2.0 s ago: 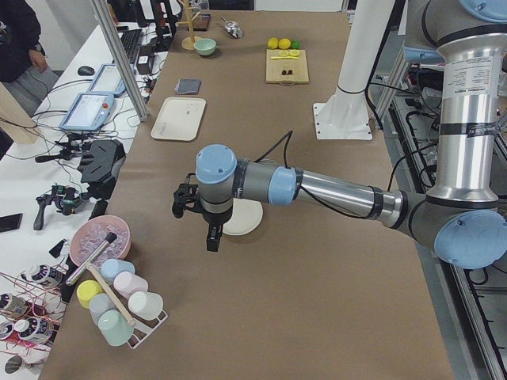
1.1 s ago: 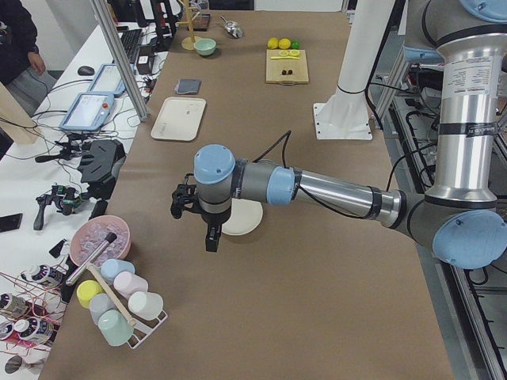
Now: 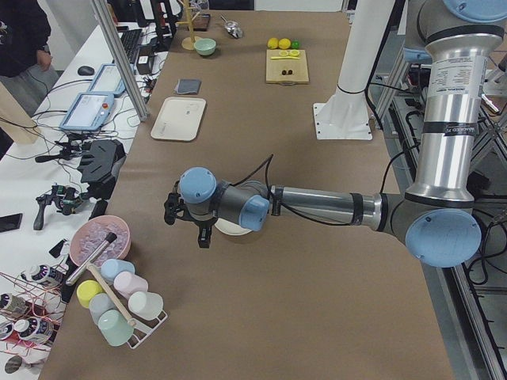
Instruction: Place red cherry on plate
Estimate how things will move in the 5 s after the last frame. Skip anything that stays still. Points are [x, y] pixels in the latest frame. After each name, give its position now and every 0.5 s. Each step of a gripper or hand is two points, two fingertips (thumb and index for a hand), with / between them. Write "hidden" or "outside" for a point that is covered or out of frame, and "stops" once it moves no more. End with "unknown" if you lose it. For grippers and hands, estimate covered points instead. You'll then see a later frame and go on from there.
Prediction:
round cream plate: [238, 215] [238, 215] [238, 215] [238, 215] [238, 215] [238, 215] [240, 214] [243, 211] [247, 208] [246, 196] [226, 149]
bystander's hand: [40, 66]/[44, 71] outside outside outside outside outside outside outside outside [17, 37]/[13, 47] [37, 39]/[38, 46]
robot's left gripper: [207, 242]/[211, 215] [206, 247]/[210, 221] [204, 240]/[209, 215] [202, 230]/[206, 206] [212, 237]/[217, 215] [227, 244]/[231, 222] [233, 244]/[237, 223] [234, 245]/[238, 227] [237, 238]/[238, 235] [240, 225]/[240, 224] [226, 173]/[226, 172]

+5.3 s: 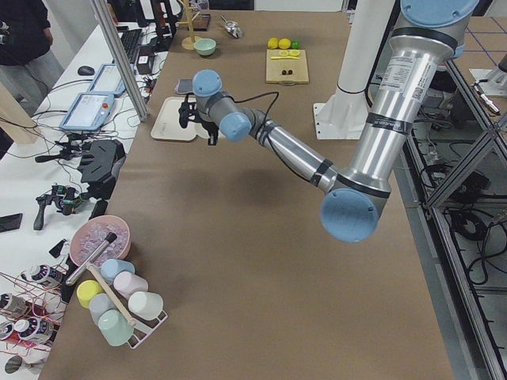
round cream plate: [216, 125] [225, 119] [233, 113] [241, 112] [248, 114] [252, 115] stops
robot's left gripper: [217, 145]/[217, 144] [226, 122]/[226, 121] [232, 125]/[232, 124] [241, 126]/[241, 125] [249, 125]/[249, 125] [253, 131]/[253, 128] [248, 138]/[248, 124] [226, 168]/[226, 148] [207, 211]/[212, 187] [219, 220]/[226, 194] [227, 229]/[237, 203]

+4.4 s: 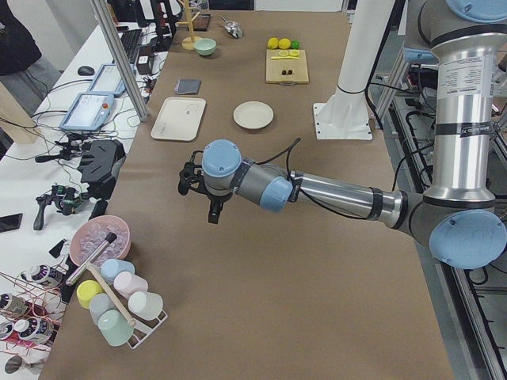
pair of dark red cherries: [287, 72] [287, 72] [287, 72] [287, 72] [287, 72] [287, 72] [287, 72] [287, 72] [287, 72] [283, 64] [280, 56]
robot's left gripper: [215, 218]/[222, 192] [225, 229]/[235, 203] [232, 229]/[242, 203] [232, 228]/[242, 202] [232, 230]/[241, 203] [232, 231]/[242, 205] [232, 231]/[241, 205] [233, 231]/[242, 205] [232, 230]/[242, 204] [231, 230]/[241, 203] [228, 226]/[238, 200]
robot's right gripper: outside outside [253, 10]/[251, 5] [254, 33]/[253, 28] [261, 55]/[260, 49] [274, 70]/[273, 62] [285, 76]/[283, 67] [288, 75]/[286, 68] [287, 75]/[286, 71] [286, 73]/[286, 73] [279, 61]/[279, 60]

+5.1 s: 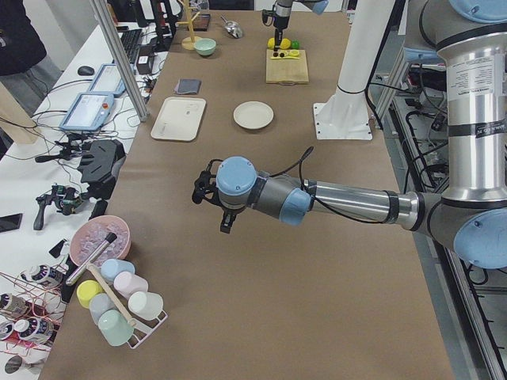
pair of dark red cherries: [279, 55] [264, 35] [252, 52] [247, 76] [249, 100] [251, 114] [253, 116] stops
robot's left gripper: [228, 225]/[237, 199] [227, 224]/[236, 197] [225, 222]/[234, 196] [224, 222]/[233, 195] [225, 223]/[234, 197] [226, 225]/[234, 198] [226, 226]/[235, 200] [226, 227]/[234, 200] [221, 228]/[230, 202] [214, 230]/[222, 204] [211, 235]/[218, 209]
robot's right gripper: [277, 55]/[277, 55] [262, 33]/[262, 33] [244, 45]/[244, 45] [244, 78]/[244, 78] [246, 103]/[246, 103] [250, 117]/[250, 116] [253, 118]/[253, 117] [254, 117]/[254, 114] [248, 87]/[249, 76] [235, 46]/[235, 38] [231, 15]/[229, 8]

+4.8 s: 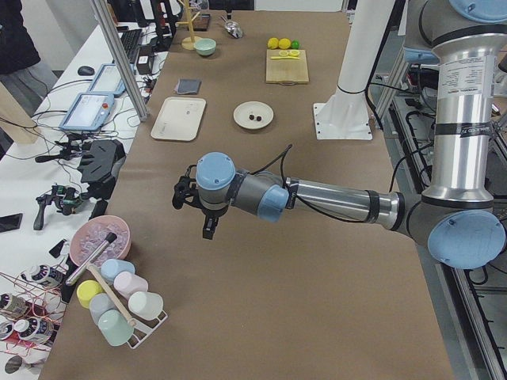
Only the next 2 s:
robot's left gripper: [210, 233]/[218, 207] [213, 241]/[220, 215] [219, 260]/[226, 233] [229, 292]/[233, 263] [227, 303]/[229, 271]
robot's right gripper: [232, 23]/[230, 15] [236, 6]/outside outside [246, 4]/outside [245, 8]/[242, 2]

